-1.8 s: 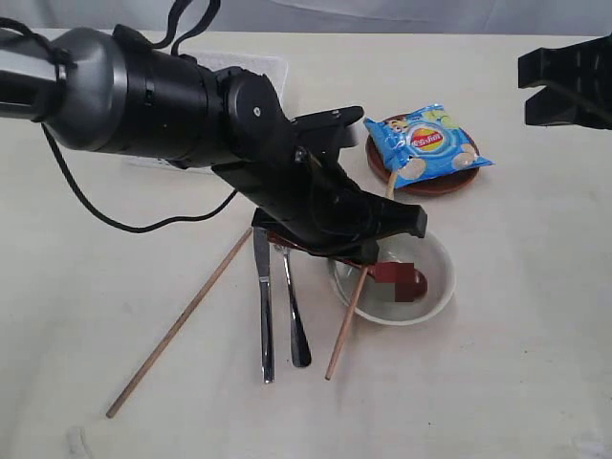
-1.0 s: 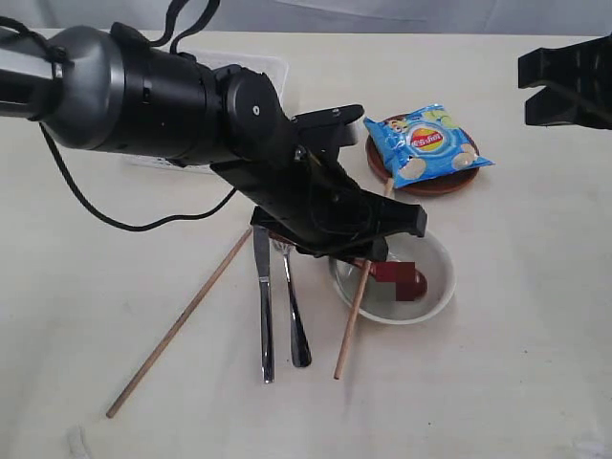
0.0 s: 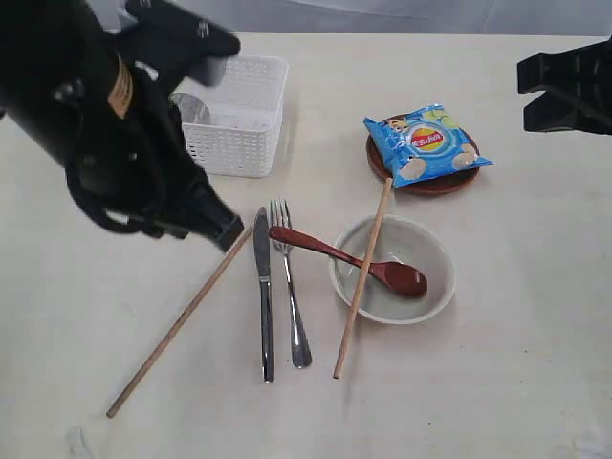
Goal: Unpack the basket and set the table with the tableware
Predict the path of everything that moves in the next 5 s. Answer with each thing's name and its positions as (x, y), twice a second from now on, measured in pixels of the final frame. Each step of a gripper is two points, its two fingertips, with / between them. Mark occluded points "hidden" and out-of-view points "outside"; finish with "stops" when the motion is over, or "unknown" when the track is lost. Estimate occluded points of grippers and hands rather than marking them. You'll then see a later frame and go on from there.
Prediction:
wooden chopstick: (180, 321) (180, 321) (180, 321) (184, 322) (190, 323) (196, 324) (169, 332) (170, 260) (342, 265) (404, 287) (393, 285)
robot's left gripper: (159, 208)/(191, 231) (164, 322)/(190, 344) (180, 321)/(203, 344) (188, 315)/(210, 336) (203, 318)/(214, 326) (190, 305)/(218, 323) (182, 325)/(186, 327) (176, 258)/(180, 261) (347, 252)/(351, 253) (414, 279)/(419, 280) (400, 278)/(404, 279)

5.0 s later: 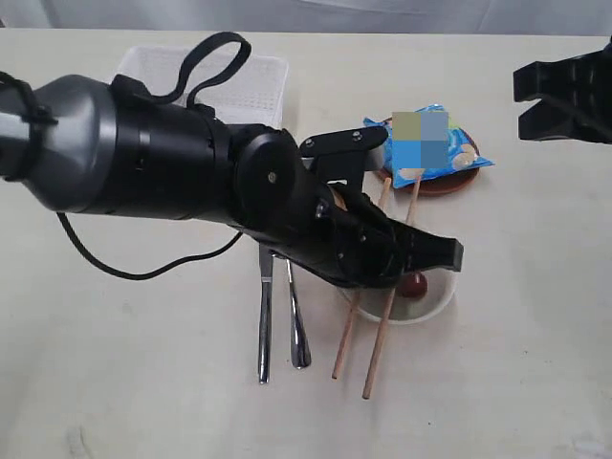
wooden chopstick: (362, 278) (362, 278) (362, 278) (353, 274) stops
wooden chopstick: (393, 285) (382, 283) (378, 290) stops
robot's left gripper: (400, 278)/(404, 279) (390, 277)/(394, 277) (386, 283)/(391, 284) (375, 278)/(407, 280) (395, 226)/(412, 230) (299, 297)/(299, 297) (311, 297)/(311, 297) (310, 312)/(310, 313) (317, 318)/(317, 318) (334, 323)/(334, 323) (357, 240)/(358, 240)
robot's right gripper: (524, 130)/(524, 130) (524, 129)/(524, 129) (523, 132)/(523, 132) (523, 132)/(523, 132) (515, 136)/(515, 136) (431, 215)/(431, 215) (436, 247)/(436, 247) (413, 272)/(413, 272) (407, 269)/(407, 269) (401, 262)/(401, 262) (375, 258)/(428, 255)

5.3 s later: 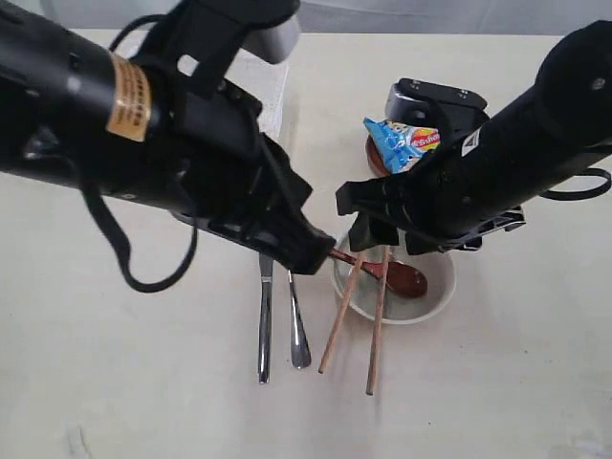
wooden chopstick: (355, 275) (355, 275) (360, 276) (371, 278) stops
robot's left gripper: (304, 198)/(304, 199) (202, 151)/(202, 152) (186, 167)/(186, 167) (186, 166)/(186, 166) (186, 166)/(186, 166) (183, 161)/(183, 162) (165, 160)/(166, 161) (36, 4)/(36, 5) (72, 25)/(73, 25) (105, 99)/(138, 97) (143, 88)/(198, 90)
robot's right gripper: (352, 246)/(408, 250) (355, 248)/(410, 258) (355, 258)/(409, 267) (365, 260)/(399, 266) (365, 262)/(398, 265) (348, 248)/(393, 250) (377, 200)/(428, 199) (502, 100)/(502, 100) outside outside outside

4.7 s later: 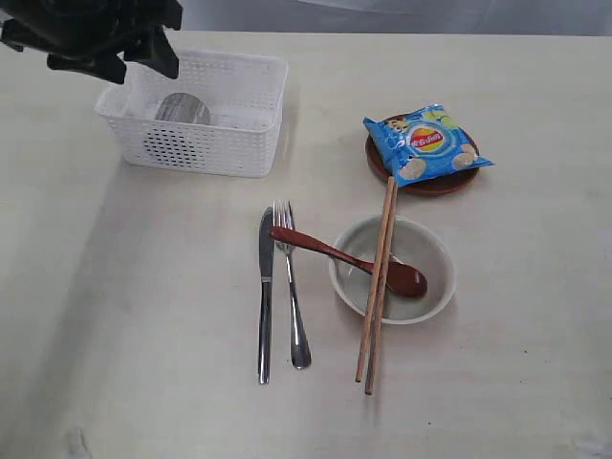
shiny steel cup: (182, 117) (182, 117) (178, 117) (164, 103) (176, 143) (191, 183) (193, 224) (207, 214) (200, 211) (189, 208) (157, 246)
robot's left gripper: (127, 76)/(178, 71) (153, 100)/(204, 104) (156, 126)/(204, 133) (153, 98)/(202, 106) (165, 58)/(220, 55) (209, 157)/(230, 193) (212, 206)/(223, 250) (225, 199)/(236, 243) (221, 197)/(232, 241) (206, 192)/(226, 232) (162, 229)/(196, 262)
robot's right gripper: outside outside outside outside (466, 250)/(466, 250) (394, 145)/(394, 145) (298, 79)/(298, 79) (238, 152)/(238, 152) (245, 199)/(245, 199) (229, 140)/(229, 140) (226, 160)/(226, 160)

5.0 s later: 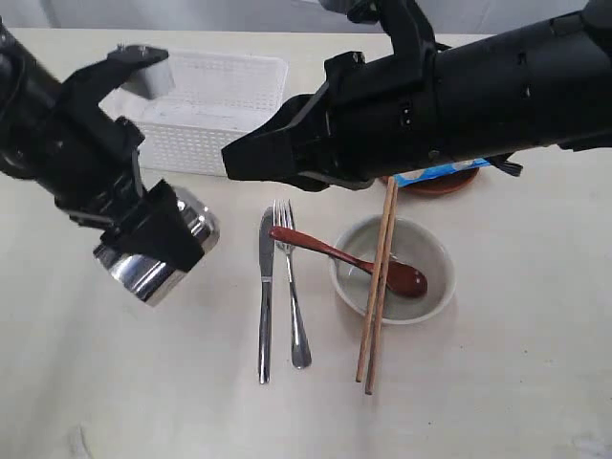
shiny steel cup: (157, 246) (50, 299) (58, 285) (99, 248) (116, 245) (119, 248) (119, 248) (119, 252) (118, 252) (116, 252) (111, 244)
robot's left gripper: (162, 229)/(196, 262) (35, 277)/(90, 307) (38, 270)/(92, 299) (106, 202)/(163, 218) (108, 225)/(164, 238) (108, 232)/(163, 245) (108, 227)/(163, 241) (109, 236)/(163, 250) (88, 248)/(160, 270) (94, 254)/(148, 271) (89, 256)/(142, 278)
robot's right gripper: (226, 160)/(226, 160) (227, 163)/(227, 163) (229, 186)/(229, 186) (238, 245)/(238, 245) (239, 245)/(239, 245) (239, 245)/(239, 245) (238, 249)/(238, 249) (239, 250)/(239, 250) (239, 250)/(239, 250) (239, 250)/(239, 250) (239, 242)/(239, 242)

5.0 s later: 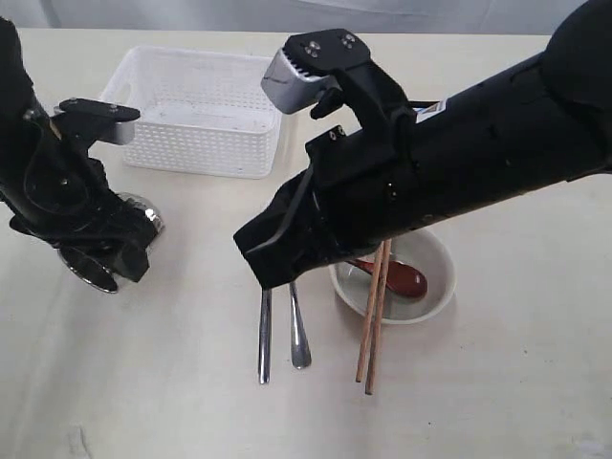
shiny steel cup: (111, 244) (167, 264) (182, 262) (180, 241) (191, 250) (239, 214) (287, 178) (336, 142) (326, 144) (316, 146) (309, 151)
white plastic basket: (192, 112) (192, 112) (192, 112) (192, 112) (192, 112) (192, 112) (192, 112) (192, 112) (186, 111) (180, 110) (172, 110)
robot's left gripper: (89, 256)/(142, 278) (153, 279)/(193, 301) (163, 273)/(199, 298) (166, 252)/(204, 276) (165, 256)/(203, 280) (207, 122)/(257, 132) (316, 100)/(368, 122) (314, 120)/(354, 156) (285, 130)/(327, 160) (286, 135)/(333, 157) (284, 143)/(332, 161)
robot's right gripper: (239, 242)/(239, 242) (213, 203)/(213, 203) (206, 240)/(206, 240) (206, 238)/(206, 238) (220, 231)/(220, 231) (339, 84)/(339, 84) (524, 108)/(524, 108) stops

